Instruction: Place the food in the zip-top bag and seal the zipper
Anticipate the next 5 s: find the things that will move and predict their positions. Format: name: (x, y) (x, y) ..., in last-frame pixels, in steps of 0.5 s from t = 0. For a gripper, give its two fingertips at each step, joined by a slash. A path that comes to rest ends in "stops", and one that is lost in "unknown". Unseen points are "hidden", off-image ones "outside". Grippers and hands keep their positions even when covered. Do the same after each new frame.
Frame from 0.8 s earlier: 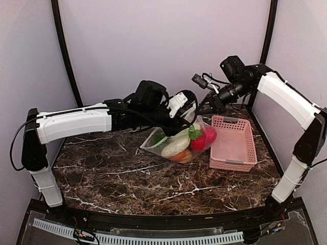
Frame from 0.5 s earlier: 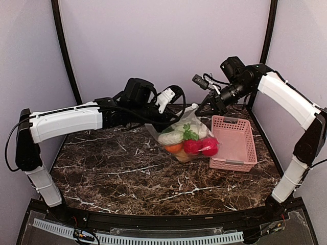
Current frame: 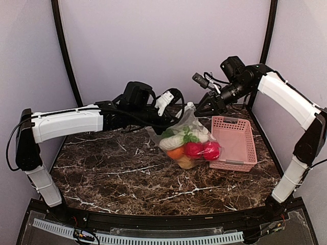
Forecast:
clear zip-top bag of toy food: (186, 139) (185, 139) (185, 139) (185, 139) (183, 140) (180, 147) (178, 145) (178, 148) stops
robot's left gripper: (177, 120)/(178, 121) (177, 119)/(179, 120) (177, 120)/(178, 121) (176, 120)/(178, 121) (168, 102)/(178, 113) (179, 105)/(184, 111) (177, 107)/(182, 112) (179, 108)/(183, 113) (185, 113)/(186, 116) stops
robot's right gripper: (195, 115)/(195, 112) (191, 111)/(192, 108) (189, 109)/(189, 107) (188, 109)/(188, 109) (188, 112)/(188, 111) (187, 115)/(187, 114) (187, 116)/(187, 115) (187, 117)/(186, 116) stops

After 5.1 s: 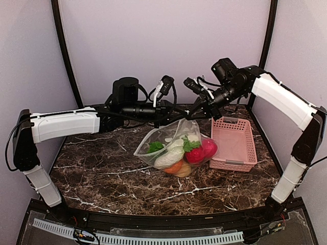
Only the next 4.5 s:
clear zip-top bag of toy food: (177, 148) (179, 146) (178, 139) (180, 139) (181, 138) (183, 138) (183, 138) (181, 132) (176, 117) (173, 134)
robot's left gripper: (185, 113)/(186, 114) (181, 115)/(182, 116) (172, 121)/(173, 122) (164, 127)/(165, 129) (159, 132)/(160, 133) (154, 133)/(156, 134) (150, 135)/(151, 136) (149, 134)/(150, 136) (148, 113)/(150, 114) (147, 132)/(151, 137)
robot's right gripper: (187, 118)/(187, 118) (190, 115)/(190, 114) (195, 109)/(195, 109) (199, 109)/(199, 108) (200, 110)/(200, 110) (204, 109)/(204, 109) (205, 109)/(205, 109) (204, 110)/(204, 110) (198, 92)/(198, 92) (196, 128)/(195, 126)

